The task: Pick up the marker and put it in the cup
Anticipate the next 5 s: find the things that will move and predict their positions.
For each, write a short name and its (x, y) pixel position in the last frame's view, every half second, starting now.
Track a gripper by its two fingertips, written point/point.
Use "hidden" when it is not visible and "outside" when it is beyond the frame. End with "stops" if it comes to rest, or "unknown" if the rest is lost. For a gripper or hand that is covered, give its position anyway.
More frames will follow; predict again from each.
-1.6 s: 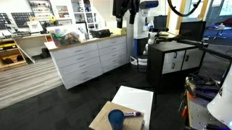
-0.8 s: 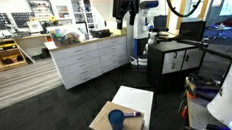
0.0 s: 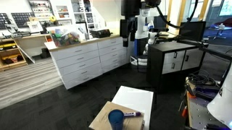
gripper: (132, 41)/(126, 46) (133, 54)/(133, 61) (134, 59)/(136, 66) (133, 61)/(136, 69) (130, 72)/(134, 81) (135, 80)/(139, 91) (139, 89)/(145, 101) (139, 90)/(146, 102) (137, 93)/(143, 106) (136, 100)/(142, 112) (137, 104)/(143, 117)

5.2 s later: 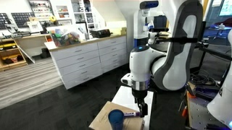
purple and white marker: (130, 114) (130, 114) (130, 114) (130, 114) (130, 114) (129, 110) (129, 104) (128, 98) (126, 92) stops
gripper: (136, 103)/(141, 116) (134, 105)/(138, 118) (135, 108)/(137, 119) (134, 111)/(135, 116) (134, 112)/(135, 115) (134, 109)/(134, 112) (134, 103)/(134, 106) (133, 97)/(133, 100) (131, 90)/(132, 92) (131, 86)/(132, 88) (132, 88)/(132, 90)

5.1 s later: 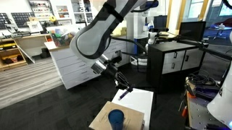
purple and white marker: (127, 92) (121, 91) (121, 94) (123, 101) (125, 107) (124, 108) (121, 108) (119, 109) (119, 114) (120, 118) (120, 121)
gripper: (131, 88)/(131, 90) (126, 86)/(127, 88) (125, 88)/(125, 90) (126, 96)/(127, 98) (130, 102)/(130, 104) (129, 102)/(129, 105) (124, 101)/(125, 103) (122, 102)/(123, 104) (122, 105)/(123, 107) (118, 101)/(120, 108) (113, 94)/(115, 104)

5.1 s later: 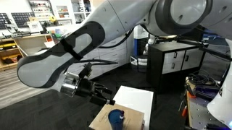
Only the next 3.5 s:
gripper: (112, 93)/(114, 103) (101, 83)/(101, 93) (99, 80)/(98, 91) (105, 86)/(102, 98) (115, 93)/(111, 104) (122, 94)/(117, 105) stops

